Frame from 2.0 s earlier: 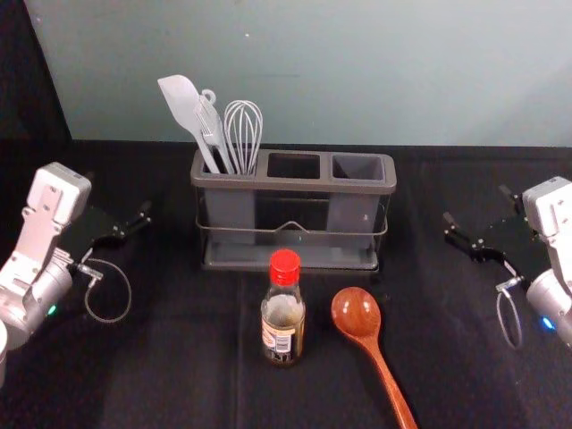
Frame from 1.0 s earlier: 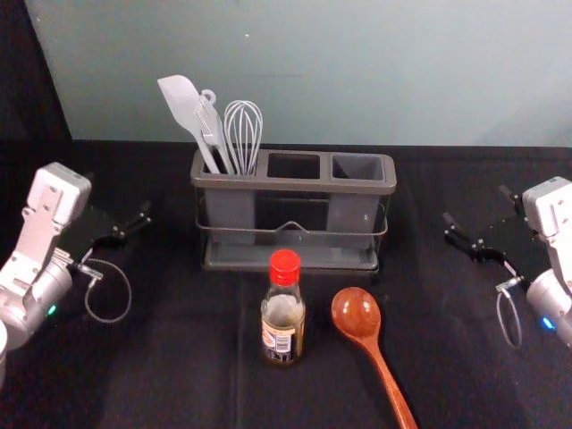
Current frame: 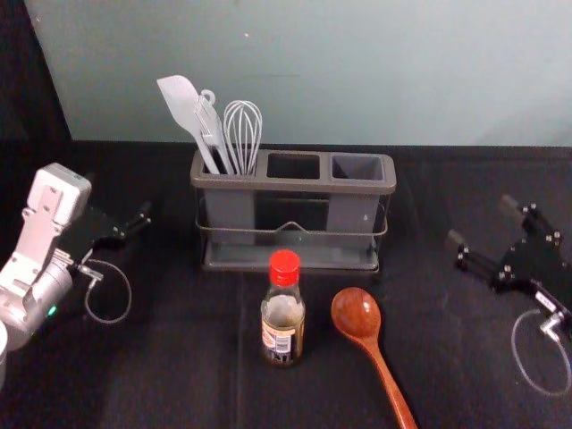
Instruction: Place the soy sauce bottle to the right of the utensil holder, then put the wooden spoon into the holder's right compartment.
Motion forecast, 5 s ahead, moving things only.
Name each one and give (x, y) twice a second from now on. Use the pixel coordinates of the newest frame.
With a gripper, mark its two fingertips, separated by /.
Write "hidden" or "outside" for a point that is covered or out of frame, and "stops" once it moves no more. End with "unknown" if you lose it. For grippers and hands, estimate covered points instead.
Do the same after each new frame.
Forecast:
soy sauce bottle with red cap: (283, 310) (283, 310) (283, 310) (283, 310) (283, 310) (283, 310) (283, 312) (294, 303) (365, 278) (439, 253) (442, 229)
robot's right gripper: (450, 238)/(500, 203) (391, 290)/(426, 240) (312, 301)/(338, 245) (279, 306)/(305, 250) (266, 303)/(292, 248) (267, 297)/(289, 252) (274, 284)/(284, 263) (279, 277)/(290, 256) (367, 250)/(379, 230) (453, 223)/(467, 207) (446, 196)/(460, 182)

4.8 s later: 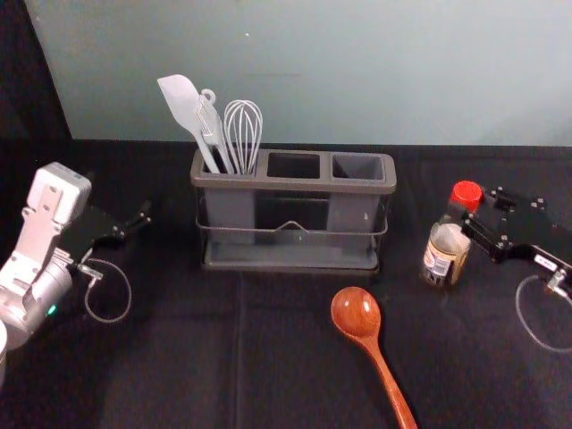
soy sauce bottle with red cap: (450, 236) (430, 218) (421, 214) stops
robot's right gripper: (453, 207)/(468, 193) (431, 186)/(446, 173) (422, 183)/(436, 171) (420, 185)/(438, 168) (413, 192)/(447, 162) (430, 180)/(472, 142) (414, 223)/(459, 166) (341, 301)/(381, 249) (340, 312)/(389, 284) (331, 319)/(380, 295) (327, 316)/(375, 295)

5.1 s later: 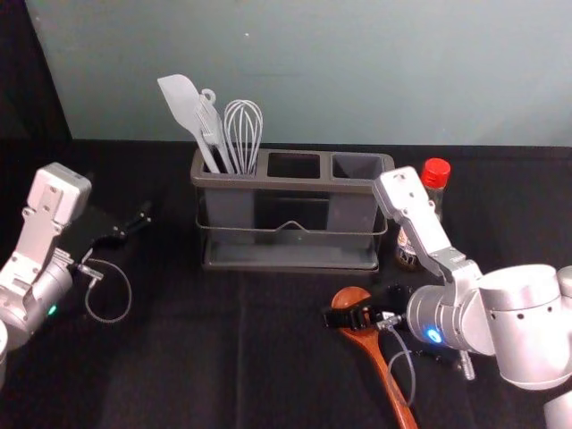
wooden spoon: (374, 354) (374, 354) (374, 354) (374, 354) (375, 353) (374, 327) (374, 293) (379, 228) (384, 163) (380, 110) (372, 86)
robot's right gripper: (326, 316)/(375, 295) (325, 317)/(373, 296) (326, 318)/(375, 298) (326, 319)/(375, 298) (330, 317)/(370, 299) (327, 310)/(367, 290) (331, 248)/(372, 223) (357, 190)/(396, 151) (371, 121)/(412, 80) (344, 64)/(388, 25) (337, 29)/outside

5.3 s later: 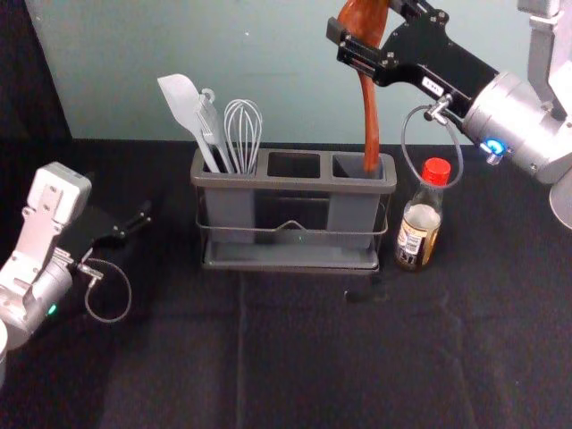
wooden spoon: (367, 72) (357, 99) (356, 140) (356, 177) (350, 177) (345, 176) stops
robot's right gripper: (331, 30)/outside (320, 52)/(361, 17) (323, 101)/(361, 69) (329, 136)/(365, 105) (331, 141)/(366, 111) (328, 144)/(370, 108) (331, 133)/(377, 94) (392, 108)/(451, 77) (462, 177)/(524, 149) (484, 231)/(543, 213) (473, 245)/(530, 228)

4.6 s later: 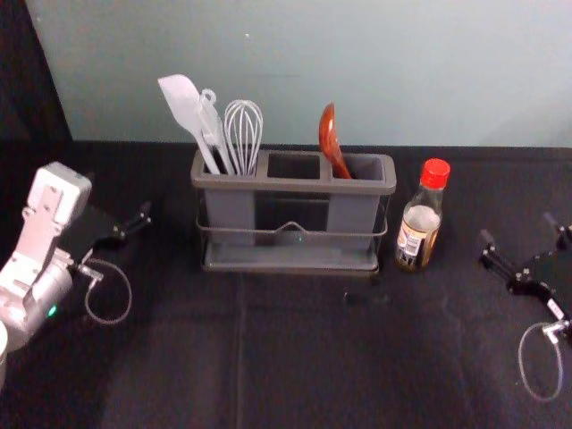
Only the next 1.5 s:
robot's right gripper: (482, 237)/(540, 220) (473, 245)/(530, 228) stops

